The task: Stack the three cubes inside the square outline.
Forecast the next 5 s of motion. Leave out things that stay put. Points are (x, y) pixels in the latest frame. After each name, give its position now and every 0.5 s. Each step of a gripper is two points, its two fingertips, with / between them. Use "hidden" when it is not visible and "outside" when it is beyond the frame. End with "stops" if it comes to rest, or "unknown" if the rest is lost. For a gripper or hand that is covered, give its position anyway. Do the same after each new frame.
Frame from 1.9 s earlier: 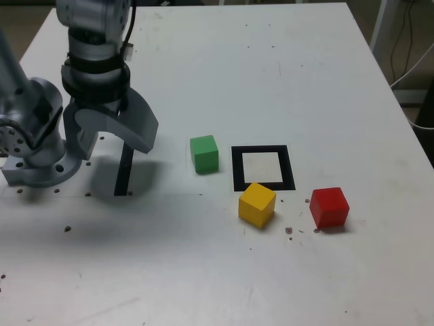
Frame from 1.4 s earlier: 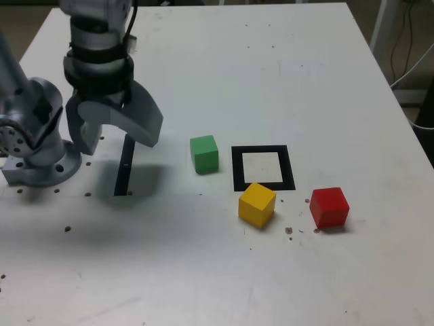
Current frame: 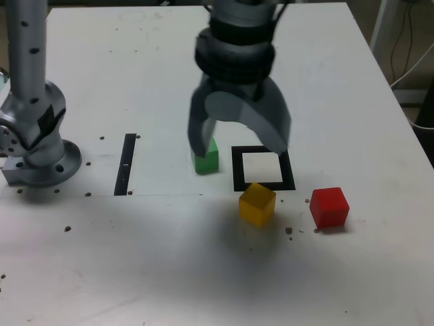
red cube: (330, 207) (330, 207) (330, 207) (330, 207) (330, 207) (330, 207) (330, 207) (330, 207) (330, 207) (330, 191) (304, 159)
gripper: (278, 165)/(209, 146) (332, 184)/(260, 164) (377, 211)/(303, 192) (382, 210)/(310, 194) (369, 200)/(302, 194) (363, 213)/(301, 206) (352, 219)/(302, 212) (335, 218)/(307, 215) (337, 219)/(309, 215) (342, 204)/(313, 201) (317, 172)/(289, 167)

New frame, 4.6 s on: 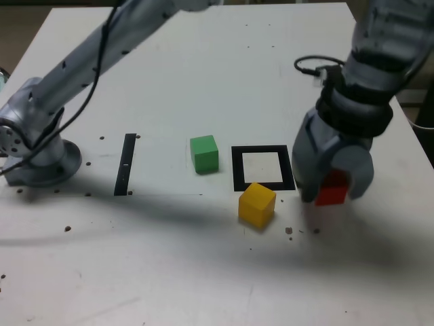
red cube: (330, 185) (297, 153) (267, 145) (264, 151) (262, 157) (260, 162) stops
gripper: (340, 196)/(310, 193) (308, 165)/(279, 159) (278, 158)/(251, 152) (273, 164)/(246, 159) (272, 168)/(246, 163) (295, 177)/(243, 166) (298, 170)/(242, 159) (291, 141)/(233, 132) (288, 156)/(226, 142) (287, 208)/(221, 186) (286, 215)/(221, 190)

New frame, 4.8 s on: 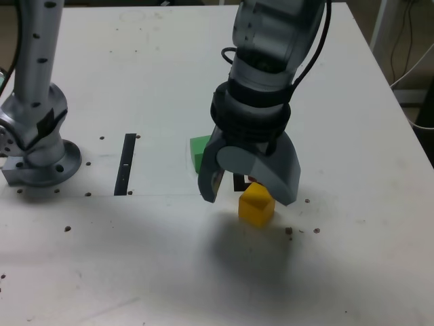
yellow cube: (257, 204) (257, 204) (257, 204) (257, 204) (257, 204) (257, 204) (255, 204) (247, 193) (248, 165) (251, 133) (254, 109)
gripper: (285, 213)/(218, 190) (286, 220)/(228, 184) (286, 218)/(232, 178) (285, 229)/(232, 190) (284, 242)/(236, 207) (268, 229)/(241, 210) (267, 229)/(241, 212) (264, 225)/(238, 208) (258, 167)/(230, 152) (268, 143)/(238, 133) (273, 128)/(242, 123)

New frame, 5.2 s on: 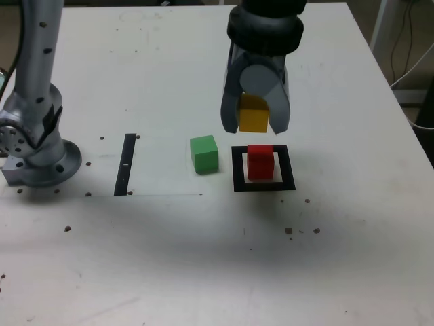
yellow cube: (254, 113) (259, 129) (261, 136) (266, 143) stops
gripper: (272, 133)/(241, 128) (274, 149)/(245, 142) (276, 156)/(248, 149) (294, 166)/(252, 156) (299, 169)/(243, 155) (302, 151)/(240, 138) (277, 133)/(214, 121) (240, 138)/(178, 128) (232, 143)/(173, 135) (230, 156)/(174, 147) (227, 168)/(178, 160)

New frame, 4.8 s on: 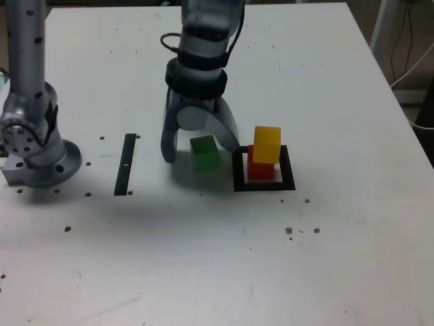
green cube: (204, 154) (204, 154) (199, 153) (196, 147) (205, 120) (222, 98) (248, 94) (263, 110) (265, 120) (266, 124) (264, 125)
gripper: (229, 164)/(175, 155) (213, 167)/(182, 162) (208, 166)/(185, 162) (208, 162)/(185, 158) (217, 133)/(192, 128) (236, 109)/(210, 105) (266, 110)/(239, 105) (278, 128)/(251, 121) (280, 137)/(254, 130) (307, 147)/(248, 129) (308, 121)/(244, 107)

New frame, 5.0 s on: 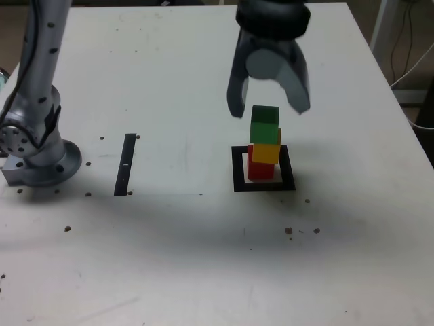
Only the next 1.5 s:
gripper: (308, 121)/(244, 107) (296, 112)/(231, 98) (226, 118)/(163, 108) (159, 152)/(98, 139)

